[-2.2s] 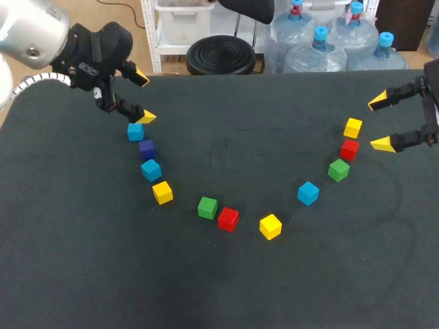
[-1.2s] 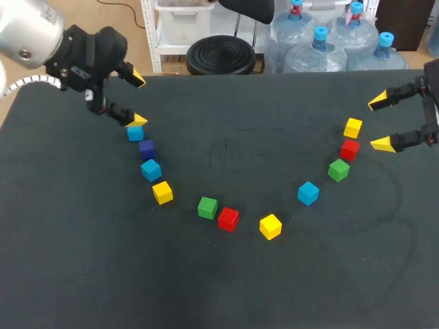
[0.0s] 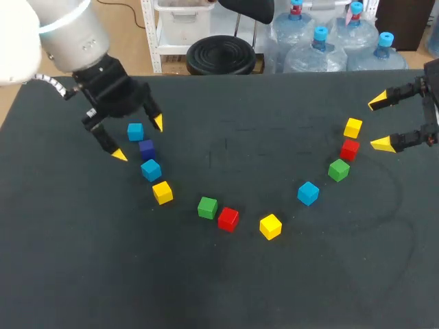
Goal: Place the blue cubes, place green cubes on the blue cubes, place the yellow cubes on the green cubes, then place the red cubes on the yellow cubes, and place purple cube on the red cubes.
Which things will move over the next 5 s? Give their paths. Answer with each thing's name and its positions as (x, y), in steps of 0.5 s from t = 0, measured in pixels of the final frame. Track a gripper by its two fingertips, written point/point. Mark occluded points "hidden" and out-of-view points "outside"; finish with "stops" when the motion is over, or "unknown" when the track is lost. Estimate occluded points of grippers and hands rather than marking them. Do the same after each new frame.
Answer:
blue cube: (151, 170) (151, 170) (151, 170) (151, 170) (151, 171) (158, 159) (172, 142) (195, 137) (214, 135) (223, 143) (231, 151)
robot's left gripper: (159, 130)/(126, 157) (165, 149)/(132, 174) (168, 161)/(137, 184) (165, 162)/(141, 180) (158, 165)/(144, 175) (160, 161)/(150, 169) (175, 131)/(169, 141) (196, 119)/(194, 130) (216, 128)/(215, 138) (231, 136)/(231, 146) (232, 144)/(232, 154)

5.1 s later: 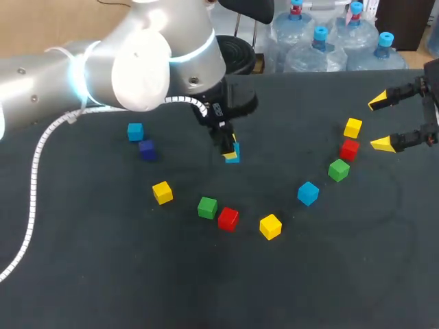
blue cube: (233, 153) (233, 158) (231, 160) stops
robot's left gripper: (233, 145)/(233, 155) (233, 152)/(233, 161) (231, 153)/(231, 163) (231, 154)/(231, 164) (231, 154)/(231, 164) (231, 155)/(231, 165) (231, 154)/(231, 164) (231, 151)/(231, 167) (230, 130)/(231, 158) (199, 107)/(197, 137) (164, 97)/(157, 127)

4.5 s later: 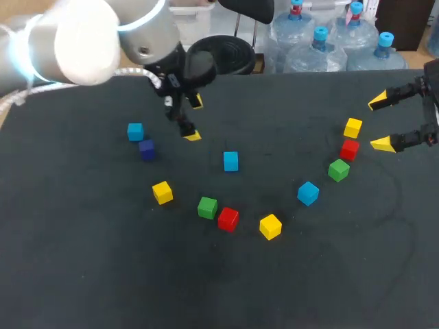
blue cube: (136, 132) (136, 132) (136, 132) (136, 132) (136, 132) (136, 132) (136, 132) (146, 127) (160, 120) (173, 113) (187, 127)
robot's left gripper: (199, 107)/(197, 137) (164, 97)/(157, 127) (140, 104)/(134, 133) (130, 112)/(124, 140) (133, 112)/(128, 140) (135, 116)/(129, 142) (137, 123)/(134, 137) (138, 124)/(136, 133) (144, 110)/(143, 119) (172, 106)/(172, 116) (188, 120)/(188, 130)

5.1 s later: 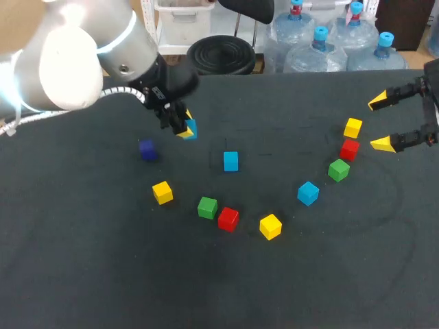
blue cube: (189, 130) (199, 148) (204, 156) (209, 161) stops
robot's left gripper: (189, 123)/(189, 133) (198, 141)/(199, 151) (205, 154)/(205, 164) (208, 154)/(208, 165) (211, 156)/(211, 166) (210, 156)/(210, 166) (210, 155)/(209, 165) (210, 155)/(210, 165) (210, 156)/(209, 166) (210, 156)/(209, 166) (210, 149)/(209, 174)

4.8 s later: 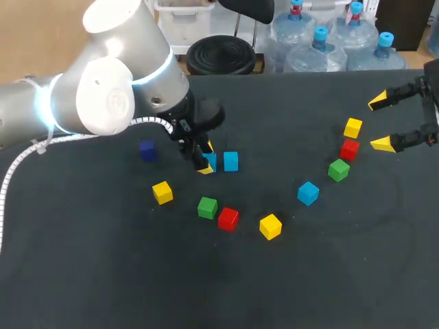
robot's left gripper: (210, 154)/(209, 170) (210, 148)/(209, 173) (210, 153)/(210, 168) (211, 153)/(210, 167) (211, 153)/(211, 167) (210, 142)/(210, 159) (201, 131)/(200, 152) (206, 138)/(205, 162) (208, 143)/(207, 162) (209, 148)/(208, 167) (209, 150)/(208, 169)

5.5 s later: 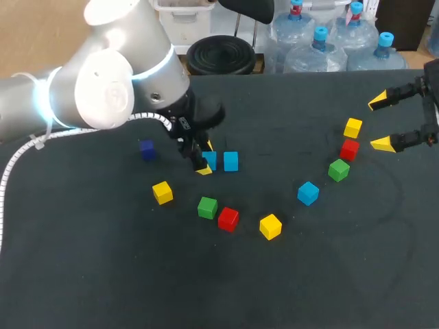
robot's left gripper: (209, 153)/(208, 171) (208, 154)/(207, 172) (208, 150)/(207, 175) (204, 123)/(203, 151) (174, 99)/(174, 133) (130, 90)/(135, 128) (113, 86)/(122, 126) stops
robot's right gripper: (373, 143)/(371, 108) (373, 143)/(371, 108) (373, 143)/(371, 108) (373, 143)/(371, 108) (373, 143)/(371, 108) (373, 143)/(371, 108) (373, 143)/(371, 108) (380, 137)/(382, 100) (357, 190)/(370, 152) (335, 209)/(350, 172) (319, 212)/(334, 178)

